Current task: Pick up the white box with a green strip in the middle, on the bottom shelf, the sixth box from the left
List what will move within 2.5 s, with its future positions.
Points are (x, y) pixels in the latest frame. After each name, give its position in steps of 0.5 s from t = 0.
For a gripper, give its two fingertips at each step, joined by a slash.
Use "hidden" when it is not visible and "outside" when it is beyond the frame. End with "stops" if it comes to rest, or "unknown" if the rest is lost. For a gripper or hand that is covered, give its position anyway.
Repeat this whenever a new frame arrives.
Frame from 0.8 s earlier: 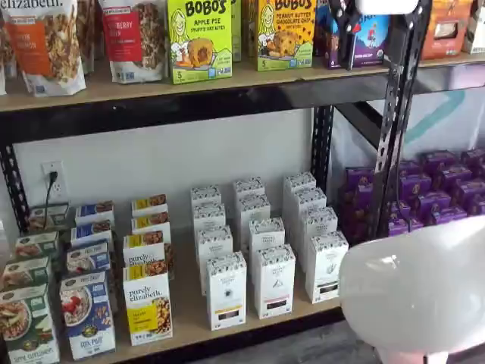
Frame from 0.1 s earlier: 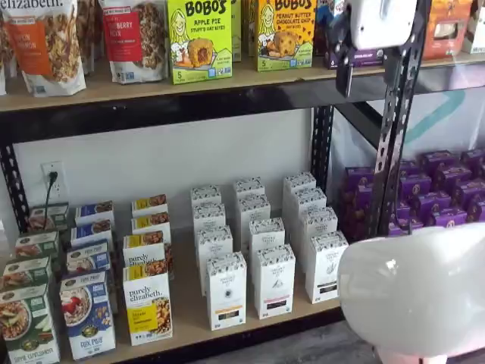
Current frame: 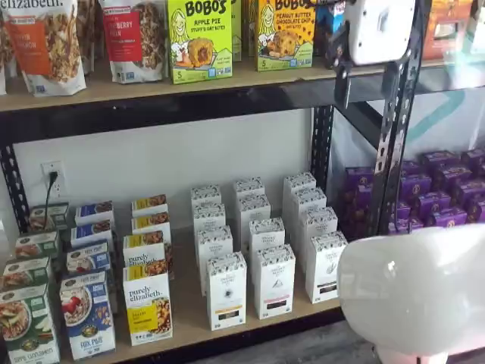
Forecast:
white robot gripper with black fingers: (345, 108)/(386, 104) (335, 155)/(375, 150) (327, 193)/(364, 188) (319, 221)/(355, 215) (310, 244)/(346, 238) (306, 260)/(341, 254)

